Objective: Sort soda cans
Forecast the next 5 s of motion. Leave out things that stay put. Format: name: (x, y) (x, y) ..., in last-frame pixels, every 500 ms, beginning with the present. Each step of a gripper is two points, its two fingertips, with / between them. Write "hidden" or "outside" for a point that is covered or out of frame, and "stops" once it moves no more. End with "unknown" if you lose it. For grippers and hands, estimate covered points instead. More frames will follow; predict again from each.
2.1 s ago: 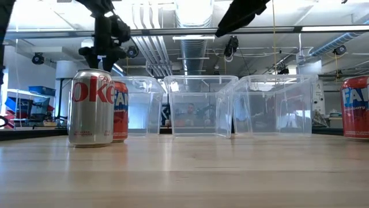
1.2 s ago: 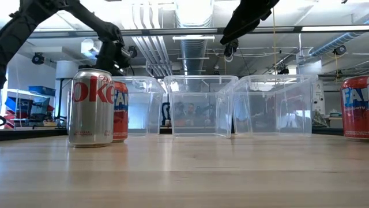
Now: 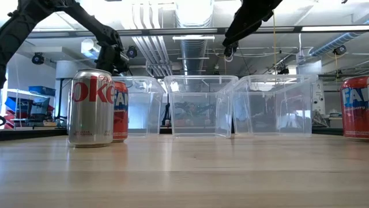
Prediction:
slim white can with leaf print: hidden hidden (115, 61) (118, 68) (123, 79) (128, 90) (133, 99) (127, 106) stops
left gripper: (99, 98)/(108, 102) (100, 89)/(109, 92) (102, 63)/(113, 66) (106, 55)/(118, 58) (112, 63)/(124, 66) (118, 72)/(129, 74) (123, 80)/(133, 83) (121, 86)/(130, 88) stops
right gripper: (222, 44)/(225, 47) (223, 48)/(226, 51) (224, 51)/(227, 53) (224, 51)/(227, 52) (225, 50)/(228, 52) (225, 50)/(230, 52) (227, 51)/(233, 54) stops

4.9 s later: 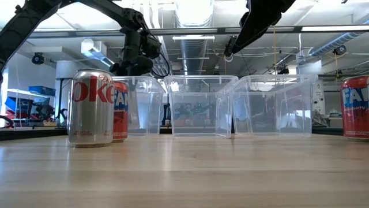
left gripper: (122, 87)/(131, 89) (122, 85)/(134, 86) (129, 69)/(143, 65) (121, 70)/(134, 68) (108, 76)/(121, 76) (95, 82)/(108, 85) (95, 85)/(105, 87) (99, 87)/(104, 88) (89, 84)/(94, 86) stops
right gripper: (227, 51)/(233, 54) (228, 51)/(233, 54) (234, 52)/(238, 54) (236, 52)/(239, 54) (237, 51)/(240, 54) (237, 51)/(241, 53) (241, 58)/(245, 60) (246, 66)/(250, 68) (241, 61)/(244, 63) stops

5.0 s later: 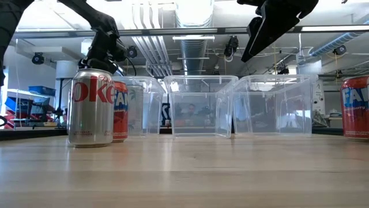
left gripper: (89, 86)/(94, 87) (92, 92)/(96, 94) (92, 95)/(97, 97) (92, 96)/(97, 98) (92, 96)/(97, 98) (92, 93)/(98, 95) (92, 86)/(105, 88) (92, 80)/(109, 82) (85, 70)/(105, 72) (79, 76)/(103, 79) (73, 82)/(101, 87)
right gripper: (241, 60)/(244, 62) (241, 60)/(244, 62) (241, 60)/(244, 63) (241, 61)/(244, 63) (241, 61)/(244, 63) (241, 61)/(244, 63) (241, 61)/(244, 63) (241, 61)/(246, 62) (242, 62)/(255, 58) (244, 63)/(260, 60) (245, 64)/(265, 63)

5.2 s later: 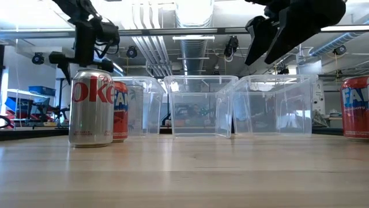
slim white can with leaf print: hidden hidden hidden hidden hidden hidden hidden (89, 69) (97, 28) (120, 46) (121, 72)
left gripper: (70, 85)/(100, 90) (70, 90)/(100, 94) (70, 94)/(100, 98) (71, 96)/(100, 100) (72, 98)/(98, 102) (74, 97)/(97, 100) (75, 84)/(97, 85) (77, 57)/(96, 55) (83, 11)/(101, 8) (111, 28)/(130, 30) (112, 55)/(133, 60)
right gripper: (246, 65)/(267, 64) (251, 70)/(274, 70) (253, 74)/(278, 73) (253, 74)/(279, 74) (253, 74)/(280, 74) (254, 72)/(280, 72) (255, 65)/(279, 63) (256, 53)/(277, 47) (257, 53)/(274, 47) (254, 52)/(270, 48) (255, 52)/(271, 49)

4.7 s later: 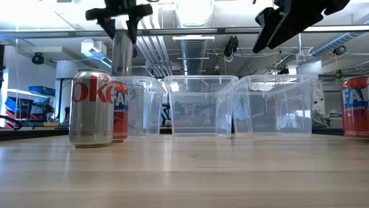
slim white can with leaf print: (122, 57) (121, 83) (118, 102) hidden hidden hidden hidden hidden hidden hidden hidden
left gripper: (114, 40)/(134, 44) (111, 66)/(133, 70) (107, 79)/(127, 83) (104, 86)/(127, 90) (107, 75)/(131, 77) outside outside outside outside outside outside
right gripper: (255, 52)/(270, 49) (255, 53)/(272, 49) (255, 53)/(272, 49) (255, 53)/(272, 49) (255, 52)/(276, 46) (245, 32)/(258, 29) (235, 12)/(240, 13) outside outside outside outside

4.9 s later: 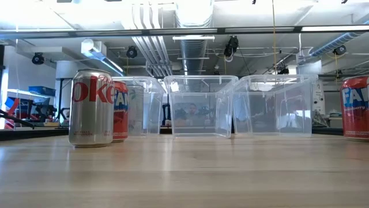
slim white can with red band: hidden hidden hidden (107, 17) (113, 32) (125, 57) (136, 82) (138, 97) (138, 107) stops
left gripper: outside outside outside outside outside outside (127, 66)/(140, 72) (130, 81)/(144, 86) (132, 92)/(146, 96) (135, 88)/(150, 91) (139, 64)/(152, 63)
right gripper: outside outside outside (205, 70)/(210, 74) (210, 78)/(219, 82) (219, 93)/(235, 96) (228, 107)/(251, 109) (228, 107)/(246, 106) (229, 109)/(248, 107) (228, 91)/(243, 90) (224, 53)/(228, 56)

